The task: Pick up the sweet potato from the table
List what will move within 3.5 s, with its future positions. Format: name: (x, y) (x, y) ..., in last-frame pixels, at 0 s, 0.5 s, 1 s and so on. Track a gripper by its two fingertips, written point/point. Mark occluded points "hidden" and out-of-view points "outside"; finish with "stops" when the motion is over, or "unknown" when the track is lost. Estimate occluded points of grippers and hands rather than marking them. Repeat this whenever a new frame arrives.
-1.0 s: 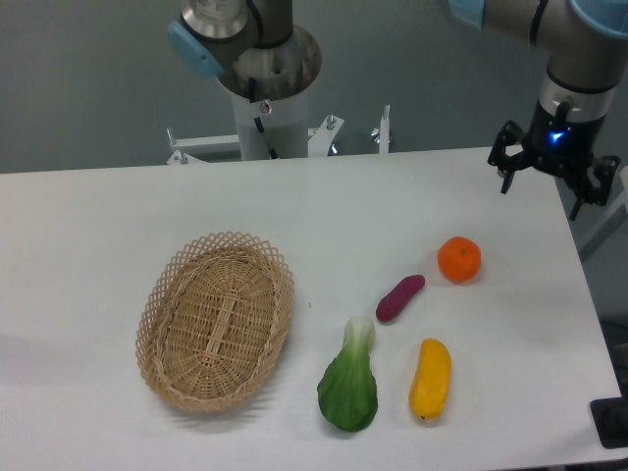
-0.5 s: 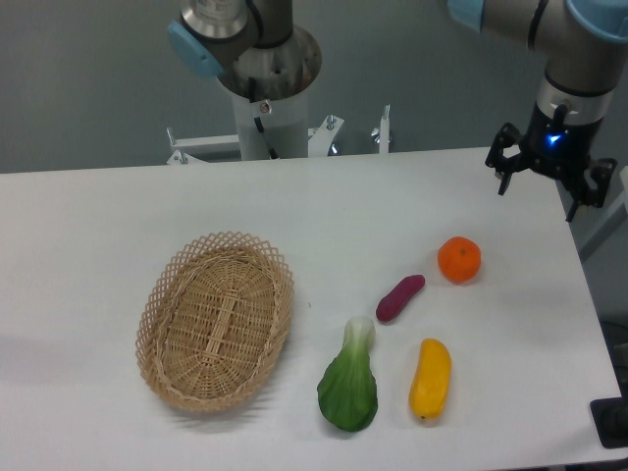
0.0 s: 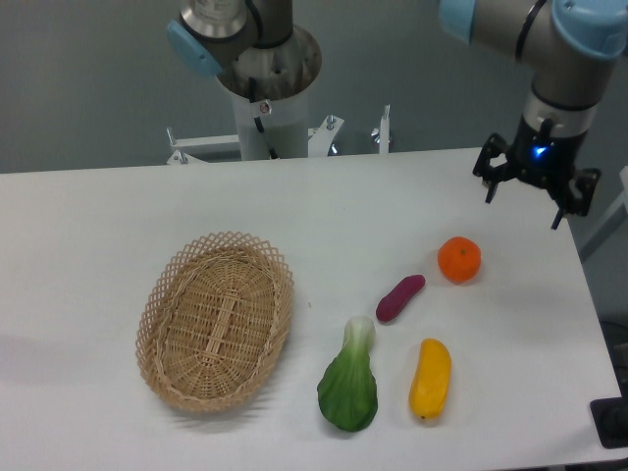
purple sweet potato: (400, 297) (400, 297) (400, 297) (400, 297) (398, 297) (404, 297) (414, 298) (427, 291)
gripper: (555, 218)/(494, 195) (511, 259)/(453, 242) (462, 295)/(411, 275) (423, 300)/(382, 271) (411, 302)/(381, 280) (406, 297)/(399, 292) (426, 302)/(417, 297) (426, 295)/(415, 290)

